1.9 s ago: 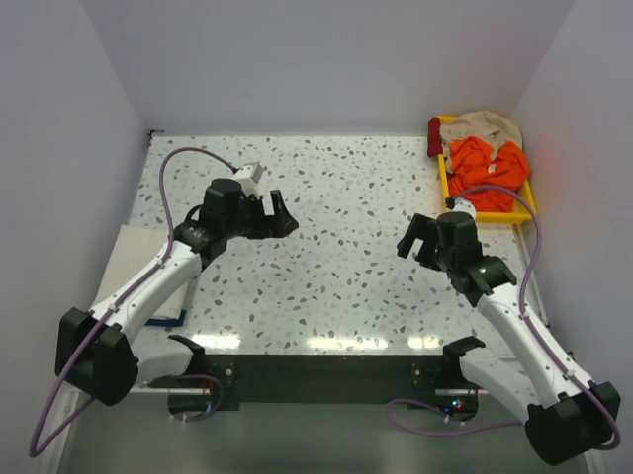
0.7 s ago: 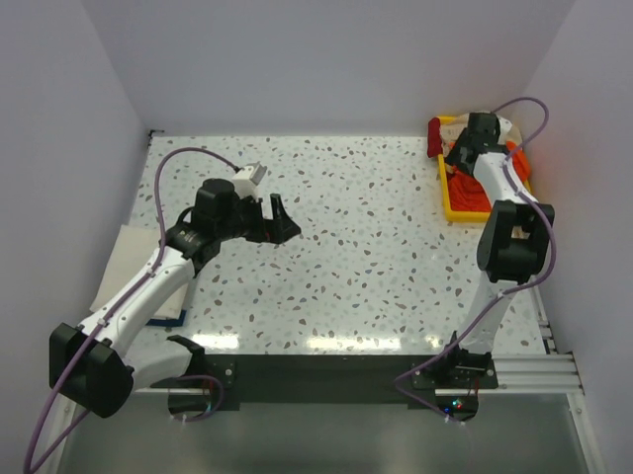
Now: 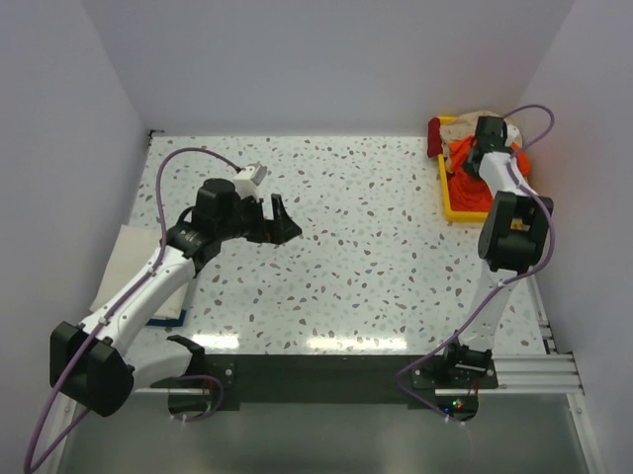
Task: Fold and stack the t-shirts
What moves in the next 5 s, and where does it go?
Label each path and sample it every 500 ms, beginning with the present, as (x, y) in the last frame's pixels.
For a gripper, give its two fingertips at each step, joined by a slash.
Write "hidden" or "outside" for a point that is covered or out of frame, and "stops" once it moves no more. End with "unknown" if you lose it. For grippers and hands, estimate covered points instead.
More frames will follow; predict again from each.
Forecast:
orange t-shirt: (486, 175) (488, 164) (467, 125) (433, 143) (387, 216) (366, 253) (366, 253) (349, 238) (340, 228) (337, 222) (334, 216)
robot's left gripper: (274, 227)/(300, 230) (276, 226)/(301, 230) (277, 226)/(301, 230) (280, 227)/(303, 229) (274, 249)/(297, 247) (285, 285)/(308, 286) (309, 284)/(314, 285) (267, 227)/(267, 227) (263, 169)/(278, 160) (230, 199)/(247, 189) (230, 237)/(245, 228)
robot's right gripper: (473, 173)/(473, 173) (509, 115)/(509, 115) (498, 57)/(498, 57) outside (400, 181)/(414, 194) (418, 246)/(436, 257) (422, 268)/(441, 279) (417, 264)/(427, 270) (408, 260)/(420, 267) (386, 263)/(397, 269) (390, 267)/(390, 267)

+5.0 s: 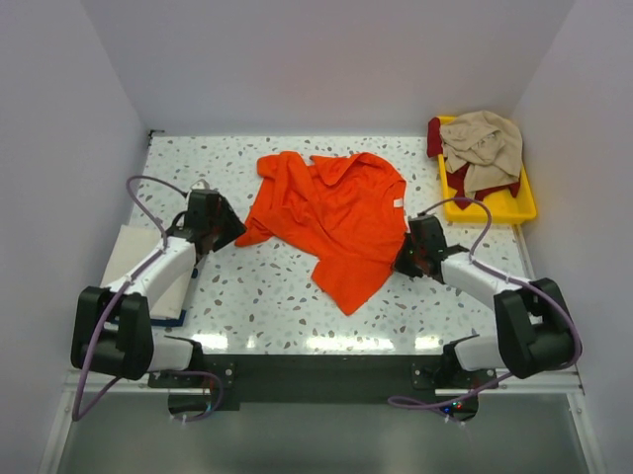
orange t-shirt: (334, 216) (341, 215) (344, 217) (344, 217) (342, 218) (339, 219) (334, 221) (333, 221) (323, 192) (322, 202) (318, 173)
robot's left gripper: (230, 238)/(244, 228) (235, 248)/(245, 240) (235, 250)/(244, 243) (235, 248)/(241, 244) (237, 242)/(237, 242) (225, 228)/(225, 228) (212, 230)/(212, 230) (213, 230)/(213, 230) (200, 166)/(200, 166) (141, 87)/(141, 87) (191, 82)/(191, 82)
robot's right gripper: (393, 266)/(393, 266) (427, 251)/(427, 251) (432, 252)/(432, 252) (430, 250)/(430, 251) (421, 245)/(434, 252) (421, 261)/(436, 268) (415, 260)/(428, 267) (414, 262)/(415, 263) (439, 178)/(439, 178) (491, 128)/(491, 128) (439, 90)/(439, 90)

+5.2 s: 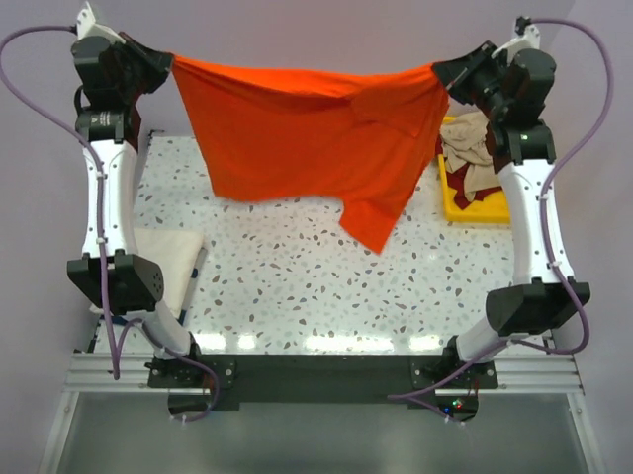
orange t-shirt: (315, 140) (318, 146) (326, 181) (327, 188) (327, 189) (327, 194) (327, 200) (327, 208) (328, 214) stops
robot's left gripper: (170, 55)/(170, 55) (188, 140)/(188, 140) (218, 218)/(218, 218) (215, 219)/(215, 219) (215, 223)/(215, 223) (215, 225)/(215, 225) (216, 237)/(216, 237) (208, 250)/(208, 250) (206, 254)/(212, 250) (209, 267)/(214, 263) (208, 270)/(213, 266)
robot's right gripper: (437, 64)/(437, 64) (429, 136)/(429, 136) (404, 228)/(422, 240) (389, 264)/(407, 273) (379, 269)/(393, 275) (381, 271)/(384, 273) (398, 277)/(398, 277) (407, 293)/(407, 293) (415, 288)/(415, 288) stops

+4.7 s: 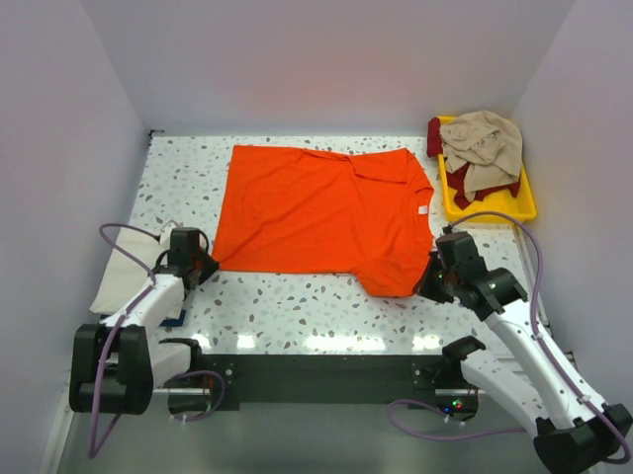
orange t-shirt: (328, 215) (328, 215) (332, 221) (332, 215) (331, 209) (331, 205) stops
robot's left gripper: (209, 270)/(214, 265) (211, 267)/(211, 267) (210, 260)/(210, 260) (222, 220)/(222, 220) (227, 207)/(227, 207) (226, 202)/(226, 202) (229, 200)/(229, 200) (230, 200)/(230, 200) (221, 200)/(231, 191) (216, 225)/(226, 216) (221, 233)/(230, 224)
robot's right gripper: (415, 289)/(415, 289) (419, 289)/(419, 289) (427, 291)/(427, 291) (397, 241)/(397, 241) (404, 202)/(404, 202) (420, 197)/(420, 197) (422, 185)/(422, 185) (420, 176)/(420, 176) (420, 176)/(420, 176) (416, 179)/(416, 179) (414, 178)/(414, 178)

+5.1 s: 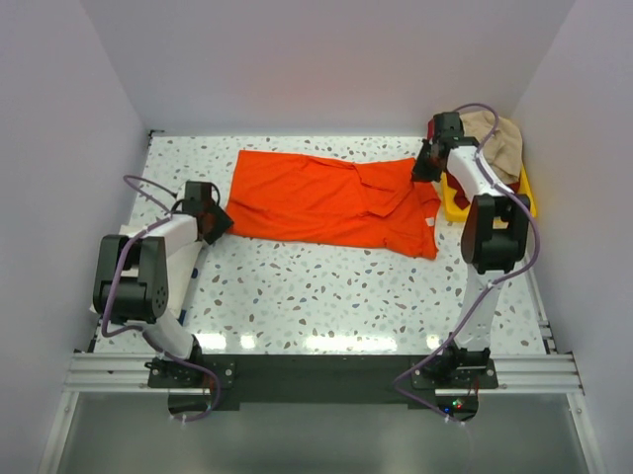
orange t-shirt: (332, 202) (332, 202) (332, 202) (332, 202) (332, 202) (332, 210) (331, 231) stops
robot's left gripper: (221, 234)/(230, 225) (223, 229)/(225, 227) (223, 229)/(223, 229) (223, 229)/(223, 229) (222, 229)/(222, 229) (217, 237)/(217, 237) (213, 267)/(213, 267) (207, 253)/(216, 245) (236, 246)/(242, 242) (245, 246)/(250, 243) (247, 244)/(252, 241)
robot's right gripper: (413, 179)/(413, 179) (408, 179)/(422, 185) (425, 244)/(439, 250) (424, 250)/(435, 256) (433, 247)/(434, 248) (446, 246)/(447, 246) (445, 270)/(456, 278) (431, 254)/(450, 266) (386, 247)/(402, 254) (376, 251)/(390, 259) (373, 250)/(386, 257)

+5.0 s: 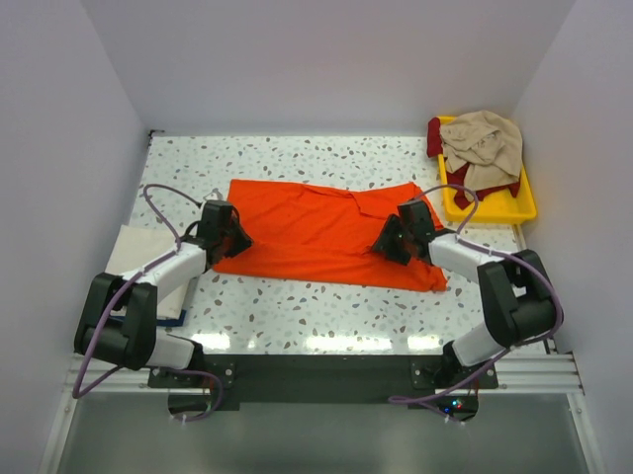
robot's left gripper: (247, 244)/(252, 241) (247, 244)/(251, 241) (247, 244)/(251, 242) (251, 208)/(257, 203) (240, 183)/(246, 178) (232, 179)/(238, 175) stops
robot's right gripper: (372, 249)/(385, 256) (366, 238)/(379, 245) (350, 234)/(365, 238) (369, 207)/(385, 212) (397, 204)/(411, 210) (395, 206)/(409, 212) (398, 208)/(413, 213) (405, 213)/(416, 218) (407, 217)/(416, 221) stops

